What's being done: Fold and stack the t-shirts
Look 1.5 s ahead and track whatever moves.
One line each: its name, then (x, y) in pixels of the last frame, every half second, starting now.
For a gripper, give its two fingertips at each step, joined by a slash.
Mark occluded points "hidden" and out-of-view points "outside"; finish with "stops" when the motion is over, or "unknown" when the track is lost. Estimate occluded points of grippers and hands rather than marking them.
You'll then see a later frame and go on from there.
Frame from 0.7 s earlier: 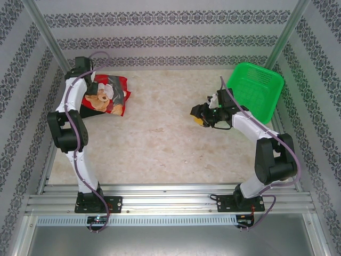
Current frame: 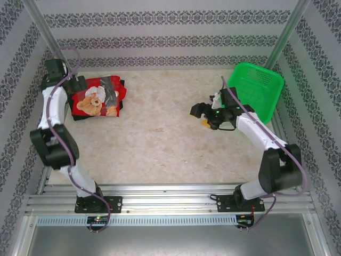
robot's left gripper: (62, 90)/(81, 85) (80, 121)/(97, 113) (95, 123)/(113, 121) (98, 121)/(116, 120)
robot's right gripper: (191, 114)/(201, 122) (227, 129)/(245, 135) (227, 127)/(245, 130) (224, 117)/(242, 119)

